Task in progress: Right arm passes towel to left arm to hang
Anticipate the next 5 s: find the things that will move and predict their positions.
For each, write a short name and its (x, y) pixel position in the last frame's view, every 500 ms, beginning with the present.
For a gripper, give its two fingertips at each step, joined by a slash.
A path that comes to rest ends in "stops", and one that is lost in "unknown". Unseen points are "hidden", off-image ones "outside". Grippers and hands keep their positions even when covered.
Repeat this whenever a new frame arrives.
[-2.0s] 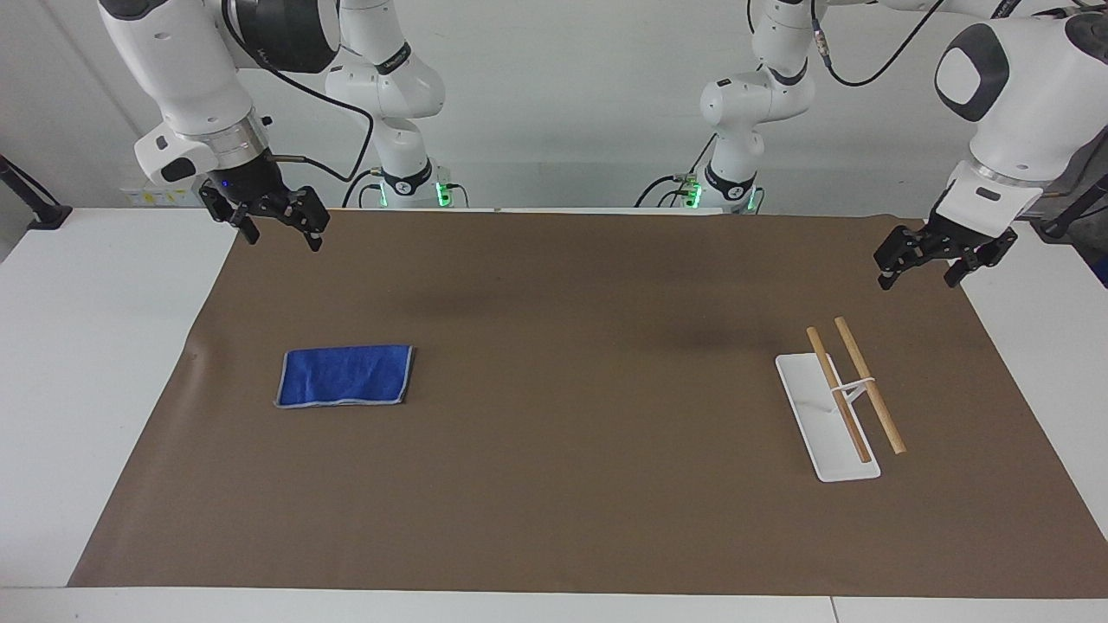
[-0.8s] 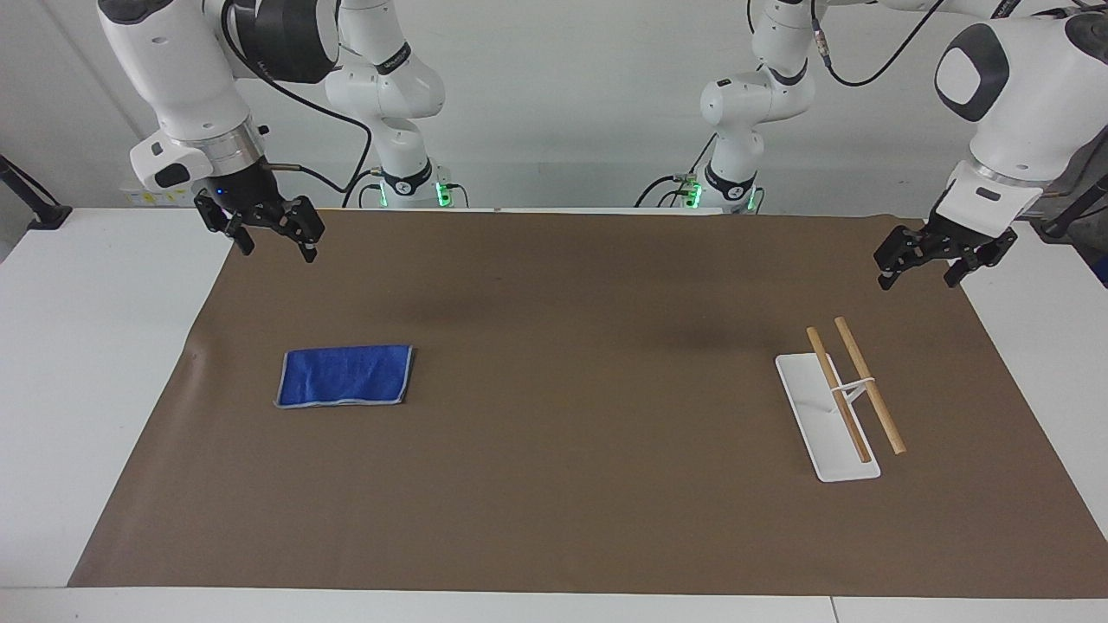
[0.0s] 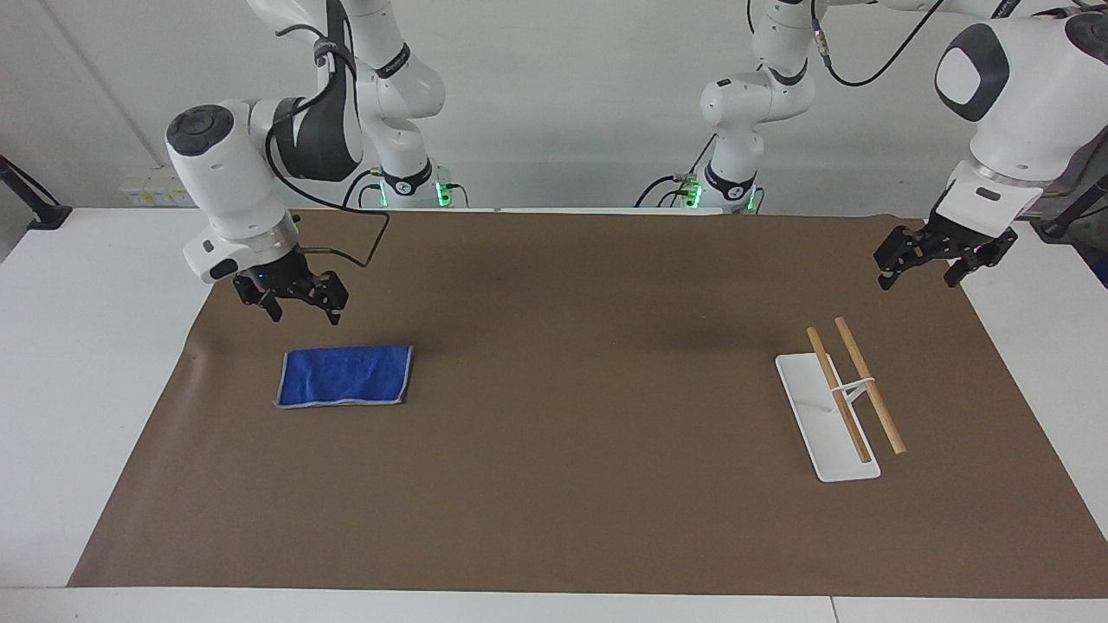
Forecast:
blue towel: (344, 376) (344, 376) (344, 376) (344, 376) (347, 376) (350, 377) (373, 373) (436, 360) (504, 343) (565, 328) (608, 318)
robot's left gripper: (887, 285)/(948, 282) (887, 285)/(948, 282) (887, 285)/(948, 282) (887, 285)/(948, 282) (887, 285)/(948, 282) (887, 285)/(948, 282) (887, 285)/(948, 282) (887, 285)/(948, 282) (882, 279)/(942, 276) (825, 297)/(860, 294) (758, 310)/(771, 298)
robot's right gripper: (280, 317)/(334, 321) (296, 363)/(346, 365) (309, 378)/(357, 379) (320, 382)/(366, 383) (329, 386)/(360, 386) (343, 387)/(349, 387) (363, 377)/(369, 377) (431, 360)/(437, 359) (492, 347)/(498, 345) (553, 333)/(558, 331) (593, 322)/(597, 320)

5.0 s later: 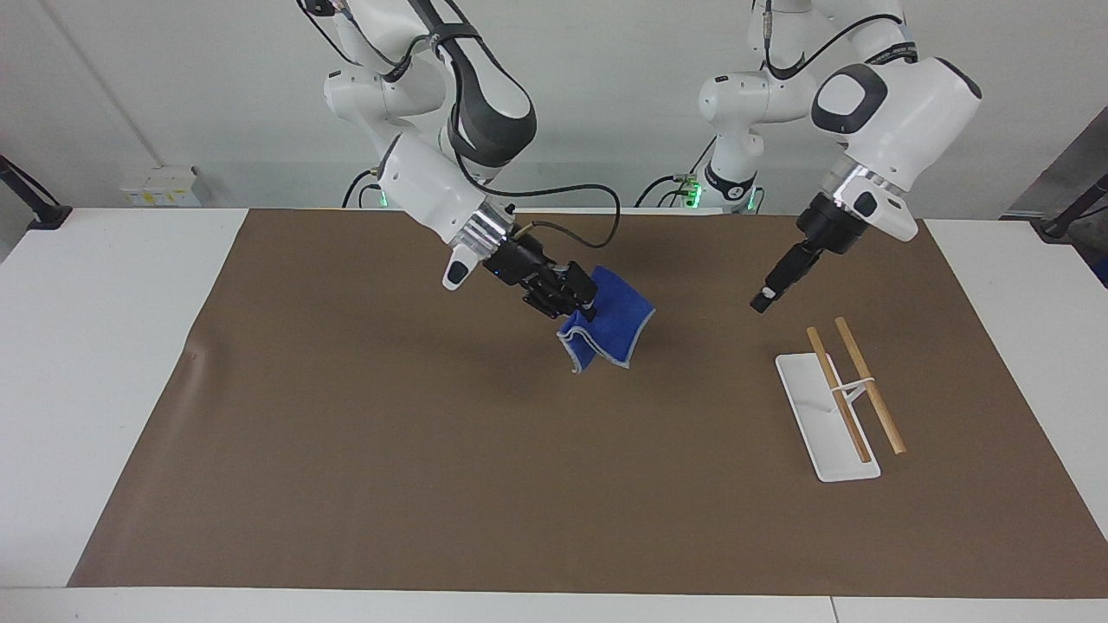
blue towel: (608, 318) (627, 306) (633, 301) (630, 301) (628, 301) (628, 303) (652, 316) (752, 354) (822, 361) (871, 365) (878, 376)
robot's left gripper: (758, 310)/(771, 298) (693, 317)/(692, 302) (676, 313)/(669, 296) (667, 313)/(660, 299) (650, 307)/(647, 300) (647, 304)/(647, 304) (668, 313)/(668, 313) (774, 344)/(773, 343) (847, 357)/(846, 356) (937, 363)/(936, 363) (942, 377)/(941, 377)
robot's right gripper: (593, 322)/(597, 320) (611, 310)/(615, 308) (617, 306)/(622, 304) (614, 306)/(618, 305) (614, 306)/(618, 305) (614, 306)/(618, 305) (590, 313)/(605, 309) (514, 315)/(541, 309) (464, 307)/(502, 301) (414, 297)/(460, 295) (380, 295)/(431, 294)

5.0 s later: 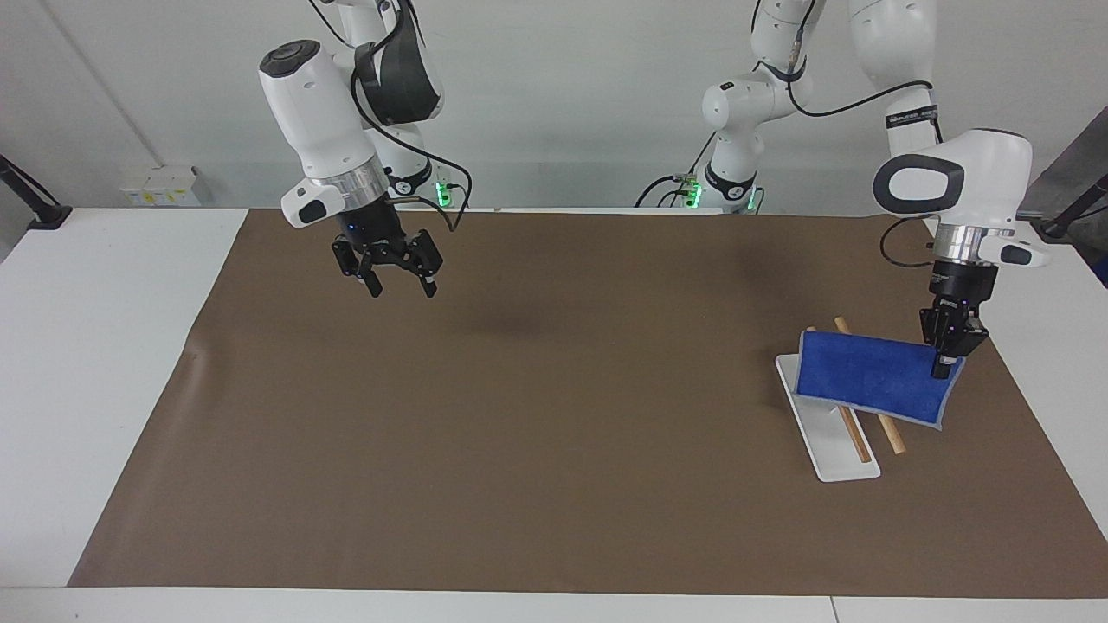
blue towel: (878, 376) (876, 391) (862, 400) (847, 410) (840, 412) (841, 412) (875, 405) (873, 403) (859, 400) (847, 405) (847, 405)
robot's left gripper: (942, 377)/(941, 377) (936, 397)/(935, 396) (923, 403)/(922, 402) (880, 406)/(880, 406) (860, 407)/(860, 407) (859, 407)/(859, 406) (953, 398)/(952, 398) (930, 392)/(929, 391) (903, 384)/(903, 383) (887, 385)/(883, 381) (904, 387)/(884, 371)
robot's right gripper: (380, 295)/(431, 294) (353, 275)/(408, 276) (287, 248)/(345, 256) stops

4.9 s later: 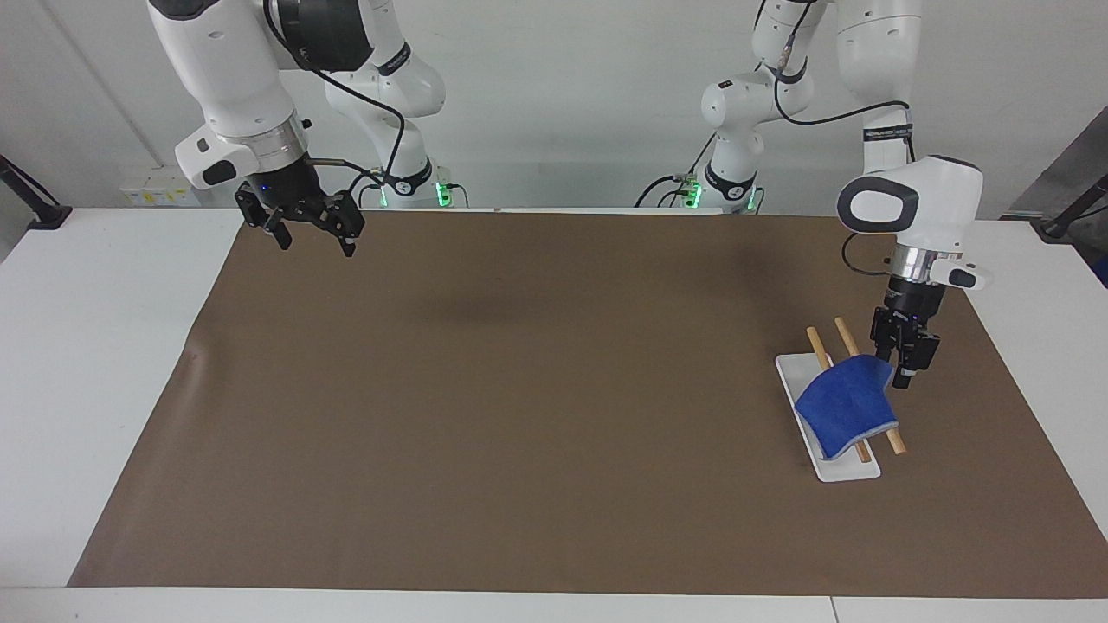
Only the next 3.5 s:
robot's left gripper: (902, 387)/(882, 371) (918, 385)/(900, 368) (956, 365)/(944, 345) (975, 317)/(976, 297) (899, 294)/(923, 276) (873, 263)/(912, 254) (877, 247)/(920, 245) (886, 257)/(951, 254)

